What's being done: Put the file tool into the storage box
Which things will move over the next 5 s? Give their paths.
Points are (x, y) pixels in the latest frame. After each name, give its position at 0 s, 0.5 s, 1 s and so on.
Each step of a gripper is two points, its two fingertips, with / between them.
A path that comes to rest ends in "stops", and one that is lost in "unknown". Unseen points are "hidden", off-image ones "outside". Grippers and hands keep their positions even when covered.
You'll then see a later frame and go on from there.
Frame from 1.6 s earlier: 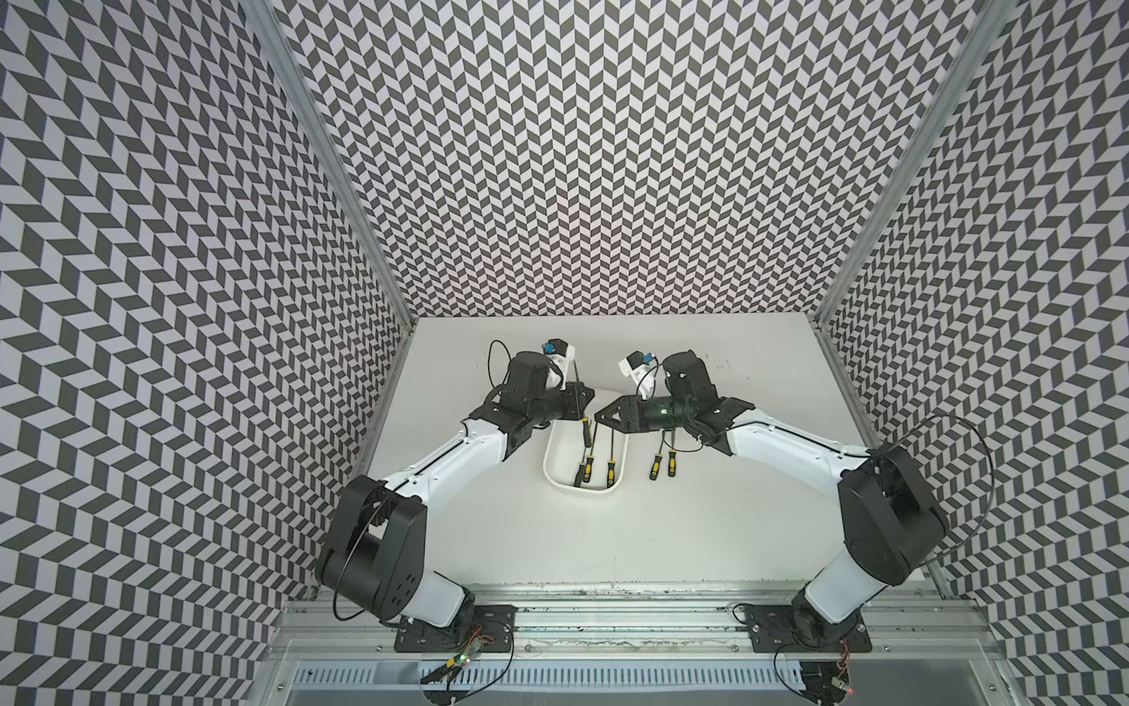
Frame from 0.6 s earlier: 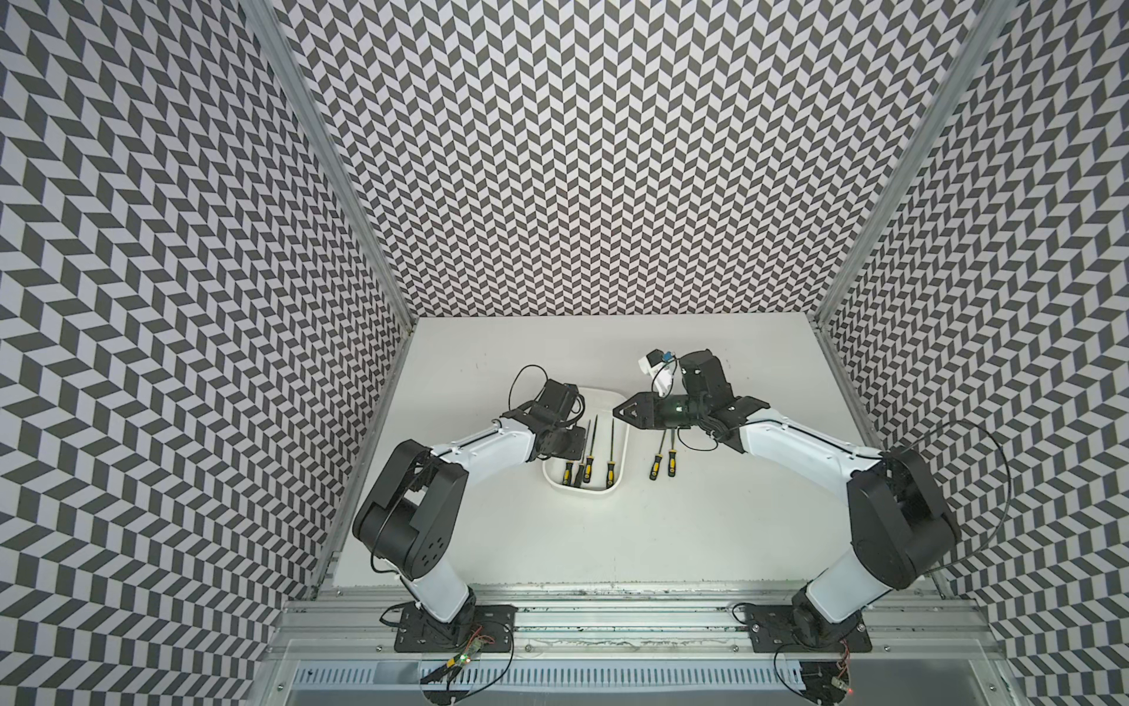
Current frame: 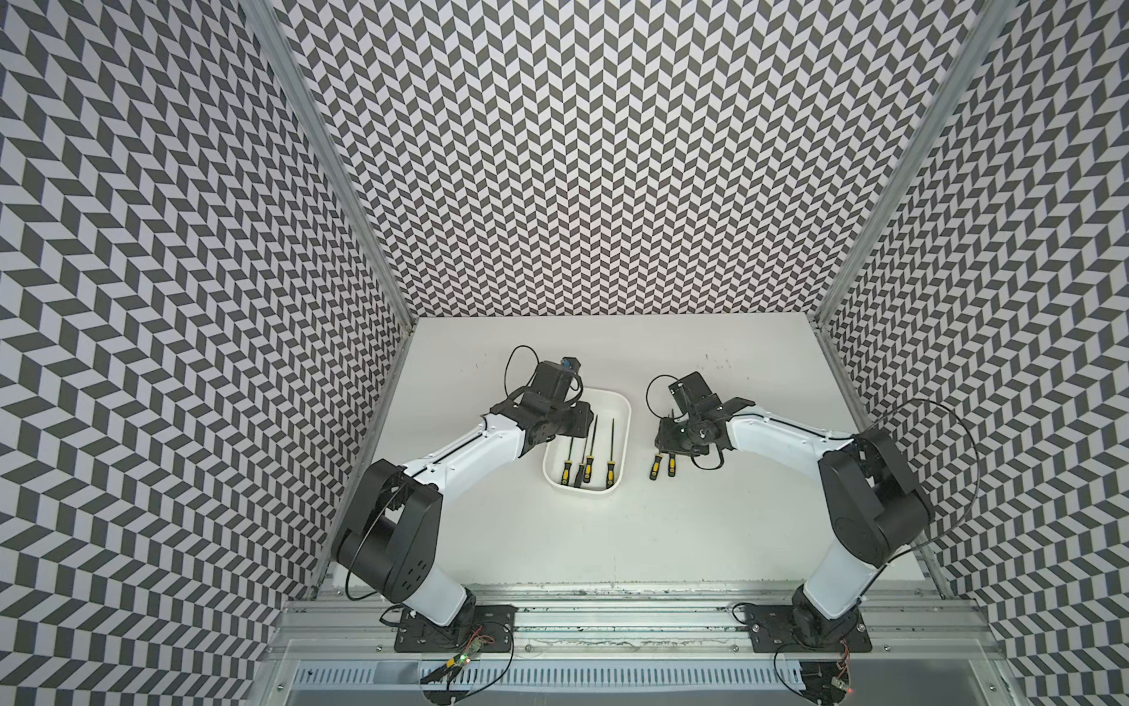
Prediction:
file with black-yellow handle: (672, 447) (660, 431) (647, 415) (635, 399) (600, 409) (595, 408) (590, 419) (597, 434) (603, 448) (607, 457) (607, 457)
robot's left gripper: (580, 416)/(593, 417) (579, 415)/(592, 416) (575, 411)/(588, 412) (583, 386)/(596, 385) (589, 387)/(603, 386) (601, 386)/(601, 386) (602, 410)/(603, 410) (604, 440)/(605, 440) (598, 438)/(610, 438) (595, 420)/(609, 420) (584, 408)/(599, 408)
robot's right gripper: (656, 443)/(672, 445) (669, 457)/(685, 458) (672, 449)/(675, 450) (634, 409)/(637, 409) (600, 416)/(602, 416) (595, 419)/(602, 418) (612, 404)/(623, 404) (624, 409)/(635, 410) (639, 425)/(652, 426) (646, 462)/(662, 463) (660, 457)/(664, 456)

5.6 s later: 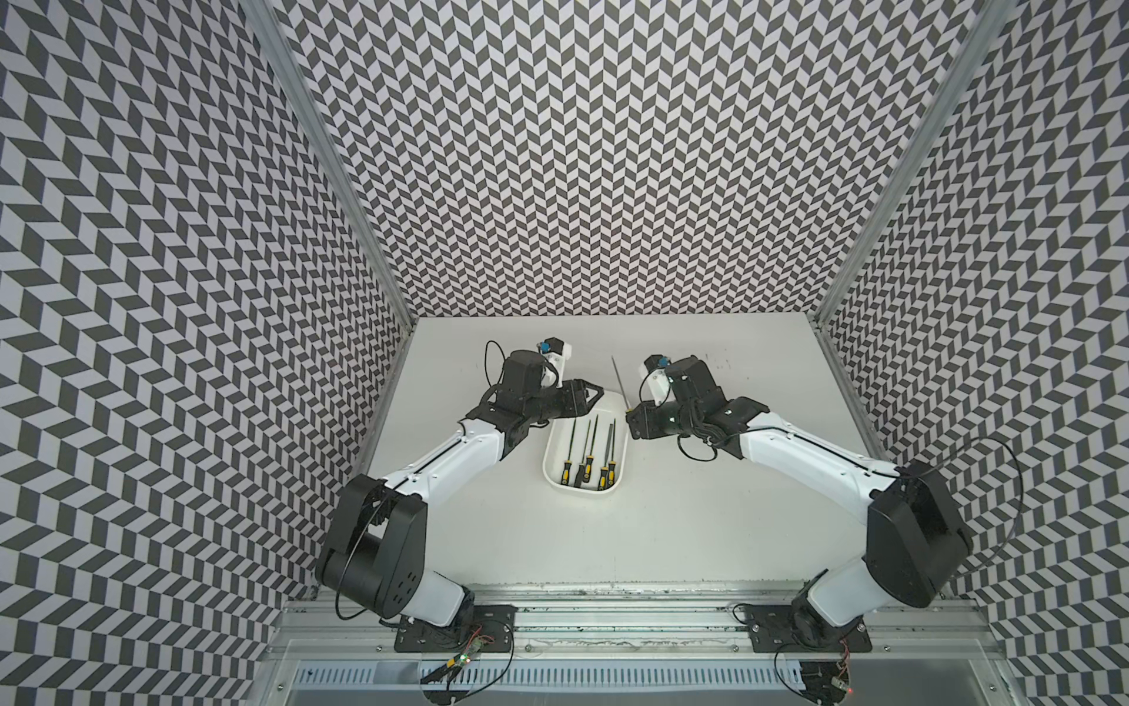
file with black-yellow handle: (624, 399) (618, 407) (612, 415) (606, 411) (599, 413) (590, 427) (585, 439) (589, 448) stops
robot's left gripper: (588, 393)/(603, 392) (592, 389)/(607, 388) (599, 391)/(607, 391) (606, 391)/(606, 391) (609, 396)/(620, 396) (608, 399)/(610, 399) (594, 443)/(599, 443) (584, 447)/(599, 449) (534, 383)/(573, 380) (447, 412)/(490, 400) (418, 410)/(460, 393)
robot's right gripper: (627, 419)/(631, 418) (607, 432)/(610, 431) (610, 433)/(613, 432) (613, 432)/(616, 432) (604, 419)/(608, 418) (603, 415)/(615, 413) (622, 405)/(634, 403) (627, 405)/(638, 404) (665, 397)/(702, 402) (728, 383)/(774, 390) (750, 403)/(796, 410)

